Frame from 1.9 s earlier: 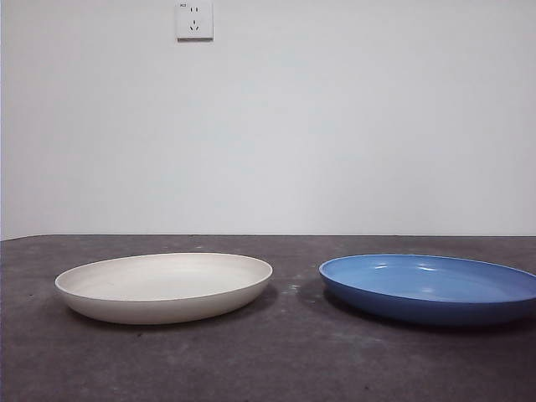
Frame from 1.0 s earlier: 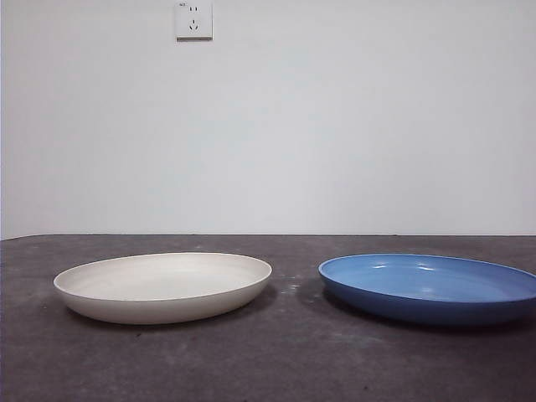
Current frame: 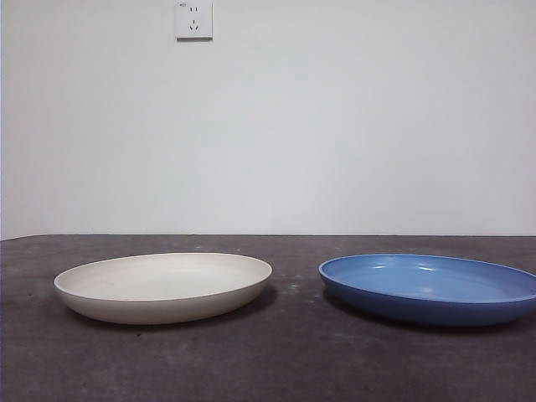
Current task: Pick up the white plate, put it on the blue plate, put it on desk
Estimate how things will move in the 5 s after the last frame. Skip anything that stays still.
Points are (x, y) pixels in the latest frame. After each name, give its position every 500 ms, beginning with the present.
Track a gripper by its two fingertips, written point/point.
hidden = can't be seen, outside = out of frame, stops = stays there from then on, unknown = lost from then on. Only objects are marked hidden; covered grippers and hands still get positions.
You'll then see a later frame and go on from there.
left gripper: outside outside outside (0, 50)/(10, 12) outside (0, 67)/(39, 32) (20, 131)/(75, 99) (44, 207)/(109, 183) (55, 258)/(118, 240) (59, 281)/(119, 266) (64, 281)/(100, 276)
right gripper: outside outside outside (530, 19)/(534, 53) (520, 6)/(534, 40) (518, 3)/(534, 37) (513, 3)/(534, 37) (508, 3)/(534, 36) stops

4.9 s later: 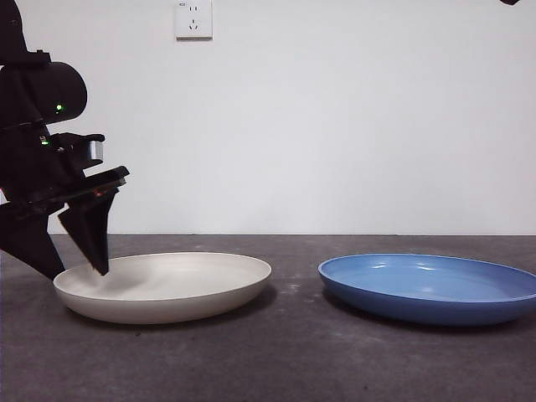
white plate: (163, 287) (163, 287) (161, 289) (163, 260) (200, 188) (280, 144) (373, 162) (420, 220) (431, 264) (431, 276) (430, 277)
left gripper: (64, 281)/(105, 274) (65, 282)/(89, 281) (68, 279)/(83, 283) (73, 236)/(87, 241) (107, 167)/(121, 173) (183, 134)/(195, 138) (270, 156)/(281, 159) (314, 207)/(324, 210) (323, 245)/(332, 249) (318, 259)/(339, 256) (318, 228)/(351, 216)

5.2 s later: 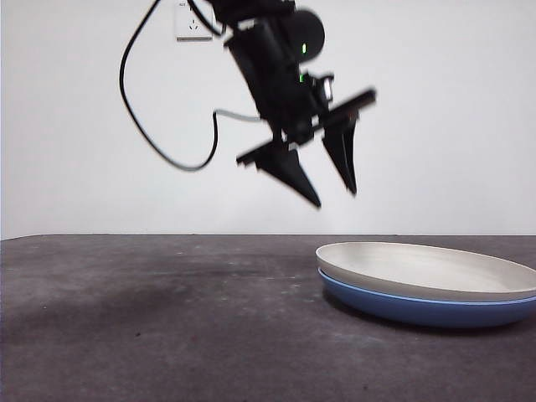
left gripper: (319, 207)/(354, 194) (268, 86)/(299, 71) outside outside (106, 72)/(127, 2) (107, 71)/(128, 1) stops
right gripper: outside outside outside outside outside outside (511, 111)/(534, 137) (499, 207)/(534, 229) (489, 257)/(534, 276) (494, 275)/(534, 287) (503, 282)/(530, 286)

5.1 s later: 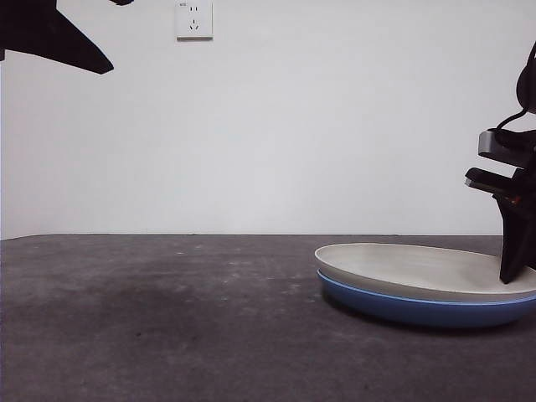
white plate: (429, 277) (427, 268) (419, 204) (383, 194) (332, 190) (316, 206) (314, 236) (303, 241) (301, 251) (296, 259) (296, 260)
blue plate: (430, 291) (430, 281) (422, 215) (385, 204) (334, 200) (318, 216) (316, 246) (305, 252) (303, 261) (297, 269) (298, 270)
right gripper: (505, 282)/(528, 285) (502, 264)/(523, 266) (496, 196)/(517, 196) (461, 189)/(480, 188) (409, 187)/(427, 185) (389, 201)/(408, 199) (387, 230)/(404, 228) (376, 236)/(393, 234) (374, 246)/(390, 245) (369, 255)/(386, 254) (368, 254)/(386, 255)

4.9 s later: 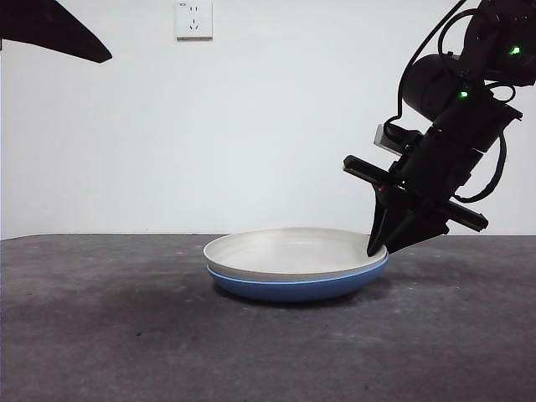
left gripper: (108, 59)/(129, 0) (108, 59)/(129, 0) (108, 59)/(129, 0) (108, 59)/(129, 0) (108, 59)/(129, 0) (108, 59)/(129, 0) (109, 59)/(129, 0) (114, 36)/(121, 16) (115, 31)/(120, 20) (119, 12)/(124, 6) outside
right gripper: (369, 255)/(386, 254) (363, 251)/(386, 259) (364, 199)/(393, 211) (395, 117)/(427, 132) (433, 81)/(467, 102) (454, 87)/(489, 113) (457, 86)/(491, 113) (476, 99)/(490, 108) stops

